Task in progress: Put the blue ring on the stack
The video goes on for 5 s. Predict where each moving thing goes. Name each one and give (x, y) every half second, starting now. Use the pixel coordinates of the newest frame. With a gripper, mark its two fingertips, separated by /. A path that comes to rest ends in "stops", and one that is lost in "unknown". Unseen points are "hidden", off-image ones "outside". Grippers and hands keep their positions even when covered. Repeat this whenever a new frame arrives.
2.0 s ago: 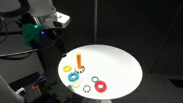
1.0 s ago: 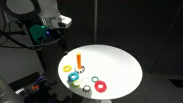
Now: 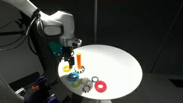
gripper: (70, 68)/(66, 62) (71, 70)/(67, 63) (75, 75)/(70, 69) (77, 79)/(71, 73) (78, 80)/(72, 74) (80, 80)/(73, 74) (80, 80)/(74, 75) (81, 79)/(76, 75) (81, 79)/(75, 75) (81, 78)/(75, 73) (80, 78)/(74, 74)

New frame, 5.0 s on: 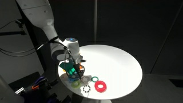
blue ring: (73, 77) (73, 77) (73, 77) (73, 74) (72, 71) (72, 67) (72, 60) (72, 54) (75, 51) (76, 49) (78, 49)
gripper: (80, 78)/(74, 74) (79, 78)/(75, 75) (79, 79)/(75, 75) (78, 78)/(76, 77) (77, 76)/(75, 74) (76, 70)/(74, 68) (76, 63)/(74, 61) (77, 57)/(75, 55) (79, 54)/(77, 52) (81, 52)/(79, 50) (82, 51)/(80, 50)

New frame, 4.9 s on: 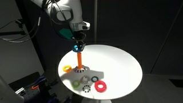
blue ring: (77, 49) (79, 50) (79, 51) (79, 52) (79, 52) (78, 53) (80, 63) (81, 67) stops
gripper: (81, 51)/(79, 50) (83, 53)/(81, 51) (83, 54)/(81, 53) (82, 55)/(80, 53) (83, 55)/(80, 53) (82, 55)/(80, 54) (83, 55)/(79, 53) (82, 56)/(76, 52) (79, 56)/(73, 52) (76, 54)/(70, 50) (74, 53)/(68, 49)

